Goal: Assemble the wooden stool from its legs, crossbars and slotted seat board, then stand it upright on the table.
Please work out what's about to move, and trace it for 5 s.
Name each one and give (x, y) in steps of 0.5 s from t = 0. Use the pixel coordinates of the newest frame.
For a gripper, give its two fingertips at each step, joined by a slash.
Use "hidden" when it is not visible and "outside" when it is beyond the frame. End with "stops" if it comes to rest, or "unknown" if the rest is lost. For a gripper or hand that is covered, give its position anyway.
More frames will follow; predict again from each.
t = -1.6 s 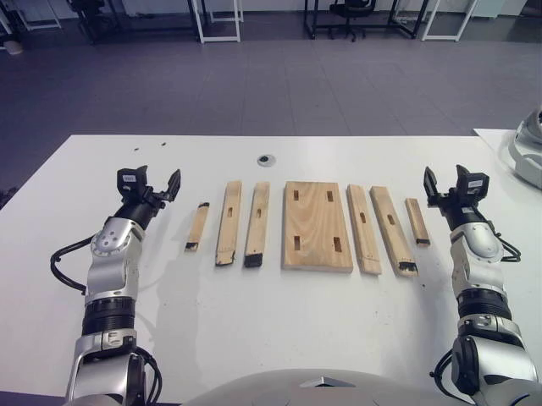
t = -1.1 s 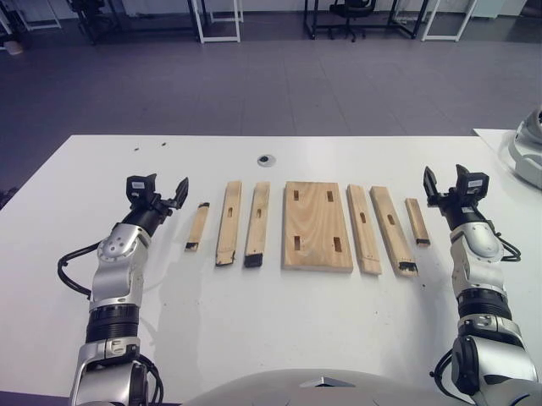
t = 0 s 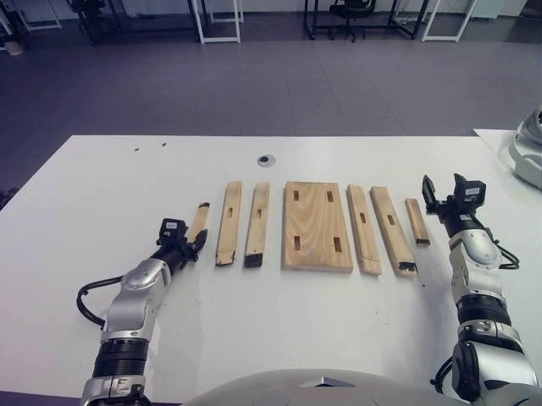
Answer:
short wooden crossbar with black ends: (197, 227) (251, 158) (287, 122) (296, 134) (367, 184) (380, 198) (374, 202) (373, 206) (358, 188) (333, 157) (328, 149)
slotted wooden leg: (363, 229) (363, 229) (363, 229) (363, 229) (363, 229) (367, 230) (368, 231) (369, 233) (348, 209) (311, 167) (301, 156)
left gripper: (187, 227)/(207, 229) (239, 163)/(255, 169) (273, 128)/(288, 139) (283, 138)/(296, 151) (249, 151)/(273, 169) (238, 155)/(265, 173) (235, 157)/(262, 175) (235, 159)/(261, 176) (248, 140)/(269, 151) (271, 109)/(283, 108) (280, 116)/(290, 113)
right gripper: (425, 175)/(455, 173) (349, 131)/(366, 132) (303, 107)/(313, 109) (302, 114)/(312, 114) (373, 168)/(383, 166) (381, 184)/(391, 182) (363, 205)/(378, 203) (359, 228)/(378, 222) (341, 214)/(362, 205) (309, 180)/(332, 168) (301, 171)/(325, 158)

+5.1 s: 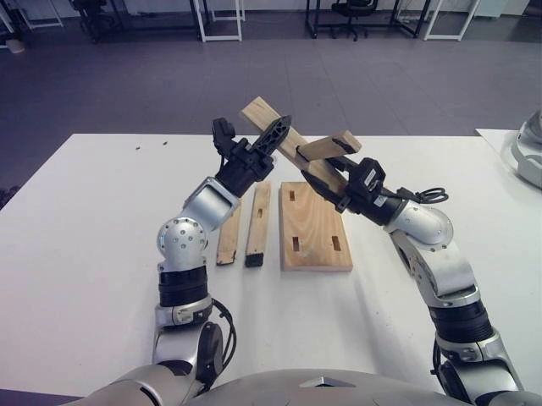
short wooden crossbar with black ends: (328, 148) (284, 184) (270, 199) (279, 201) (296, 210) (314, 219) (321, 222) stops
slotted wooden leg: (301, 156) (255, 197) (237, 207) (239, 199) (254, 204) (268, 209) (274, 211) stops
slotted wooden leg with black tip: (257, 224) (257, 224) (256, 225) (254, 225) (251, 223) (249, 222) (248, 221) (248, 221) (246, 219) (261, 163) (300, 83)
slotted wooden leg: (229, 223) (229, 223) (229, 223) (228, 223) (224, 221) (221, 219) (220, 218) stops
slotted wooden seat board: (313, 226) (313, 226) (305, 226) (296, 227) (301, 229) (307, 231) stops
left gripper: (281, 119)/(290, 117) (235, 170)/(244, 166) (218, 185)/(230, 179) (221, 168)/(239, 162) (227, 127)/(256, 117) (232, 85)/(273, 73) (234, 109)/(275, 102) (233, 176)/(268, 180) (231, 217)/(256, 226) (239, 174)/(259, 184) (265, 107)/(288, 122)
right gripper: (301, 170)/(325, 157) (336, 214)/(354, 196) (337, 243)/(349, 222) (323, 255)/(333, 232) (340, 235)/(353, 214) (356, 215)/(374, 197) (360, 211)/(378, 192) (356, 216)/(372, 197) (353, 213)/(371, 195) (345, 134)/(362, 126) (335, 30)/(347, 34)

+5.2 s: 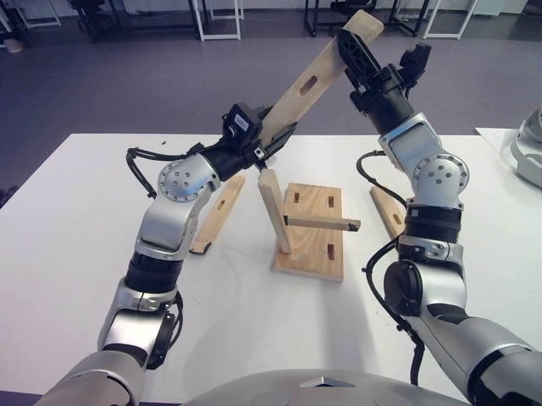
short wooden crossbar with black ends: (321, 222) (321, 222) (321, 222) (321, 222) (335, 219) (354, 214) (353, 211) (351, 206) (339, 199) (337, 200) (333, 199)
slotted wooden leg: (274, 211) (274, 211) (274, 211) (274, 211) (291, 213) (313, 214) (313, 212) (313, 204) (302, 195) (300, 196) (295, 195)
slotted wooden leg with black tip: (311, 85) (315, 98) (384, 204) (392, 217) (400, 215) (405, 205) (396, 203) (393, 197) (378, 189) stops
slotted wooden seat board: (309, 232) (309, 232) (309, 232) (309, 232) (317, 230) (327, 228) (327, 227) (329, 220) (319, 213) stops
left gripper: (274, 106)/(297, 123) (279, 111)/(298, 133) (230, 184)/(256, 204) (236, 216)/(261, 232) (246, 218)/(272, 233) (260, 204)/(289, 221) (276, 200)/(306, 218) (275, 195)/(307, 210) (265, 190)/(297, 202) (222, 153)/(256, 169) (208, 96)/(245, 112)
right gripper: (339, 30)/(350, 35) (342, 31)/(355, 37) (407, 168)/(418, 173) (419, 182)/(430, 187) (422, 178)/(435, 181) (415, 164)/(432, 167) (395, 170)/(415, 170) (372, 189)/(401, 184) (339, 191)/(379, 176) (381, 181)/(418, 153) (380, 156)/(415, 142)

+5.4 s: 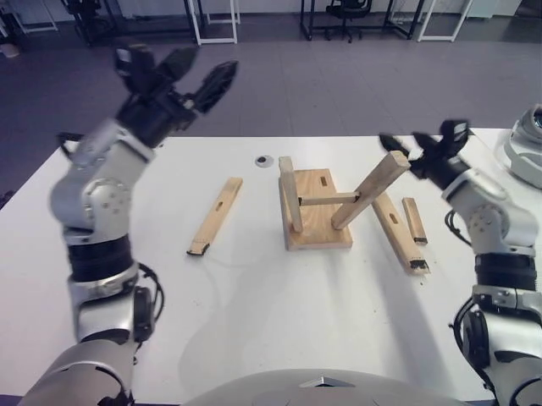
short wooden crossbar with black ends: (329, 199) (276, 209) (268, 201) (280, 188) (297, 179) (301, 178) (311, 178) stops
slotted wooden leg: (290, 194) (252, 186) (269, 174) (304, 167) (329, 167) (334, 168) (345, 169) stops
slotted wooden leg with black tip: (370, 190) (296, 221) (260, 217) (252, 196) (264, 179) (268, 178) (276, 176) stops
short wooden crossbar: (418, 222) (418, 222) (418, 222) (418, 222) (418, 222) (418, 222) (434, 156) (362, 65) (316, 41) (260, 104) (202, 177)
slotted wooden seat board: (313, 210) (293, 233) (300, 244) (307, 251) (312, 252) (314, 252) (318, 253) stops
left gripper: (196, 47)/(236, 63) (179, 147)/(206, 171) (194, 167)/(212, 197) (229, 188)/(242, 218) (255, 200)/(269, 228) (258, 202)/(273, 230) (224, 142)/(250, 165) (252, 38)/(274, 45) (279, 0)/(295, 0) (239, 70)/(251, 69) (189, 157)/(198, 154)
right gripper: (379, 134)/(413, 133) (320, 202)/(343, 176) (339, 203)/(361, 173) (342, 220)/(357, 186) (370, 224)/(390, 207) (406, 218)/(429, 218) (425, 161)/(443, 158) (348, 68)/(370, 49) (298, 42)/(322, 15) (317, 83)/(344, 58) (354, 150)/(380, 133)

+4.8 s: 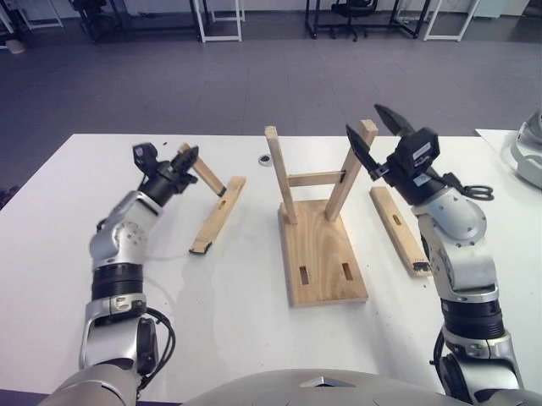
slotted wooden leg: (349, 170) (349, 170) (348, 171) (349, 170) (349, 170) (349, 170) (349, 170) (348, 170) (346, 172) (344, 170) (337, 161)
slotted wooden leg: (217, 216) (215, 215) (200, 212) (195, 210) (193, 207) (183, 133) (228, 81) (316, 103) (404, 222) (407, 230) (395, 215)
short wooden crossbar: (202, 170) (202, 184) (190, 183) (188, 182) (183, 181) (153, 110) (189, 55) (280, 79) (374, 221) (375, 230) (354, 228)
left gripper: (189, 151)/(198, 147) (190, 165)/(198, 162) (189, 184)/(200, 185) (181, 205)/(200, 207) (179, 215)/(202, 218) (162, 158)/(189, 165) (190, 110)/(219, 126) (243, 115)/(270, 139) (237, 183)/(268, 207) (224, 193)/(258, 211) (229, 193)/(263, 211)
right gripper: (346, 125)/(375, 104) (362, 178)/(384, 167) (358, 177)/(381, 165) (354, 178)/(376, 165) (350, 182)/(371, 169) (369, 112)/(390, 105) (360, 37)/(378, 35) (349, 35)/(364, 36) (429, 179)/(441, 184) (426, 187)/(438, 191) (397, 176)/(411, 175)

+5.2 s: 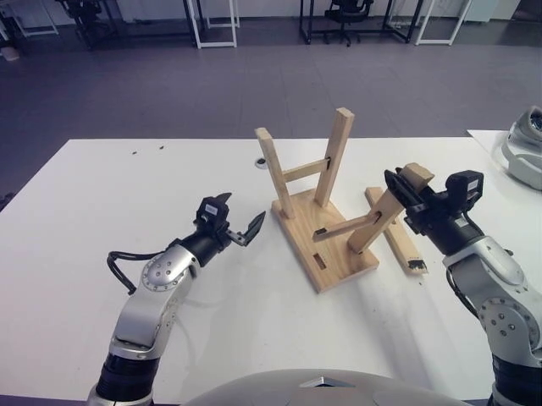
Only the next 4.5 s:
short wooden crossbar with black ends: (306, 170) (307, 170) (308, 169) (309, 169) (309, 169) (309, 169) (307, 168) (302, 166) stops
slotted wooden leg with black tip: (275, 173) (276, 172) (277, 171) (278, 171) (278, 171) (278, 171) (276, 168) (270, 162) (265, 156) (270, 153)
slotted wooden leg: (390, 209) (391, 209) (393, 210) (395, 210) (395, 210) (395, 210) (383, 211) (353, 214) (323, 217) (326, 220)
slotted wooden leg with chipped end: (396, 232) (388, 157) (381, 82) (362, 22) (318, 24) (280, 94) (236, 195) (236, 198) stops
short wooden crossbar: (346, 227) (348, 227) (349, 227) (350, 228) (350, 228) (350, 228) (338, 225) (308, 220) (278, 215) (283, 217)
slotted wooden seat board: (324, 240) (324, 240) (325, 240) (325, 240) (325, 240) (325, 240) (319, 239) (302, 235) (285, 232) (288, 231)
left gripper: (231, 193)/(265, 211) (223, 124)/(255, 136) (214, 55)/(245, 60) (217, 0)/(243, 0) (246, 0)/(263, 0) (238, 65)/(254, 64) (228, 164)/(239, 161) (228, 170)/(240, 167) (228, 177)/(241, 173) (234, 189)/(263, 192)
right gripper: (385, 171)/(400, 168) (381, 131)/(403, 119) (376, 92)/(406, 69) (361, 60)/(396, 28) (322, 64)/(356, 23) (344, 136)/(370, 99) (371, 235)/(386, 214) (342, 240)/(356, 219) (313, 246)/(326, 225) (320, 238)/(335, 216)

